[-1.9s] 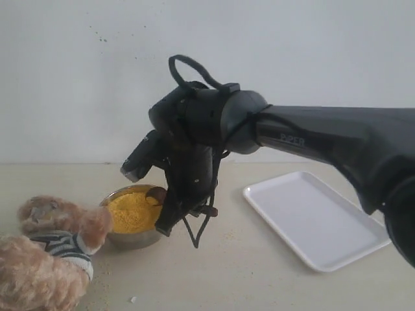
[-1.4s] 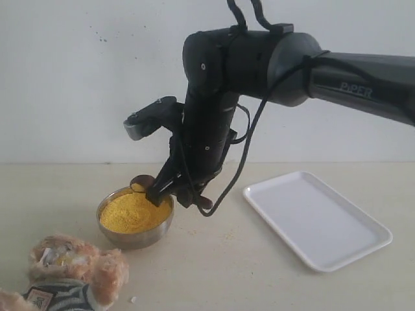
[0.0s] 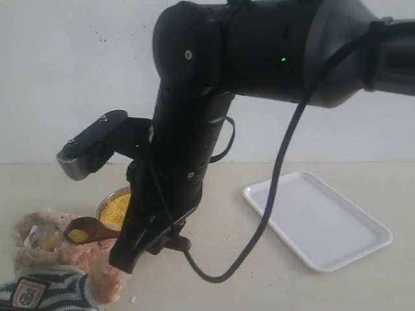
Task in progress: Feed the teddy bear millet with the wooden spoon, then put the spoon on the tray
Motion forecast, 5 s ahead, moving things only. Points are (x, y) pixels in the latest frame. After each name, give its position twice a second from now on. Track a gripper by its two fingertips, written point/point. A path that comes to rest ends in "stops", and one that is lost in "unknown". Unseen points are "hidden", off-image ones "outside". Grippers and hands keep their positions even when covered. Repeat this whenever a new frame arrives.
wooden spoon: (121, 236) (104, 233) (99, 220) hidden hidden hidden hidden (110, 219) (172, 182) (281, 143) (349, 146)
teddy bear in striped sweater: (57, 279) (56, 279) (56, 279) (56, 279) (56, 279) (56, 279) hidden hidden hidden hidden (49, 247)
robot's left gripper: outside outside outside outside outside outside outside outside outside outside (41, 299)/(47, 285)
robot's right gripper: (150, 252)/(157, 240) (133, 250)/(140, 236) (129, 237)/(135, 224) (133, 232)/(136, 217) (144, 244)/(146, 229) (135, 239)/(136, 224) (146, 229)/(147, 213) (150, 226)/(151, 211) (167, 174)/(174, 161) (273, 148)/(281, 143) (354, 167)/(364, 166)

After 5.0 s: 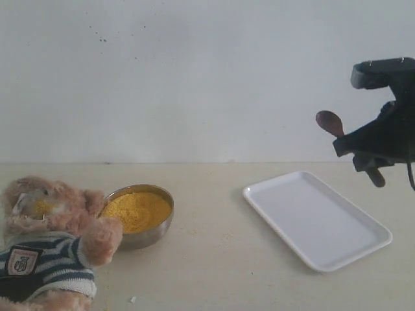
wooden spoon: (349, 146) (348, 160) (340, 186) (327, 211) (324, 215) (324, 215) (323, 215) (323, 216) (321, 218) stops
teddy bear in striped sweater: (49, 247) (45, 243) stops
robot's left gripper: (41, 299)/(47, 285) (38, 284)/(43, 270) (38, 287)/(43, 272) stops
robot's right gripper: (354, 167)/(364, 166) (356, 195)/(366, 193) (342, 218)/(352, 217) (330, 227)/(339, 226) (327, 237)/(336, 235) (327, 235)/(335, 233) (327, 235)/(336, 233) (327, 235)/(336, 233) (318, 238)/(345, 232) (320, 194)/(344, 190) (363, 112)/(364, 112)

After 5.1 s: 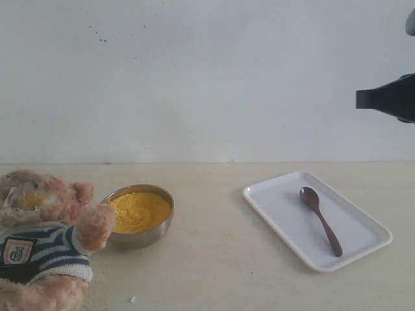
teddy bear in striped sweater: (43, 243) (43, 243) (43, 242) (43, 242) (43, 240) (40, 246) (39, 260) (49, 263) (53, 271) (60, 273) (73, 271)
robot's left gripper: (38, 288)/(43, 273) (38, 288)/(43, 273) (38, 288)/(43, 273) (38, 288)/(43, 273) (37, 285)/(43, 270) (30, 290)/(38, 277) (17, 307)/(28, 295) (41, 306)/(49, 293) outside/(53, 303) outside/(57, 293) outside/(60, 276)
robot's right gripper: (381, 102)/(382, 102) outside outside outside outside outside outside stops

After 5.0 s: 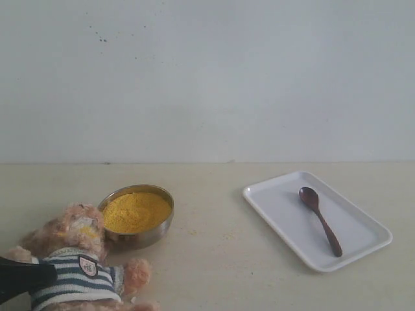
robot's left gripper: outside/(60, 276) outside/(60, 274) outside/(50, 267) outside outside outside outside outside outside outside outside

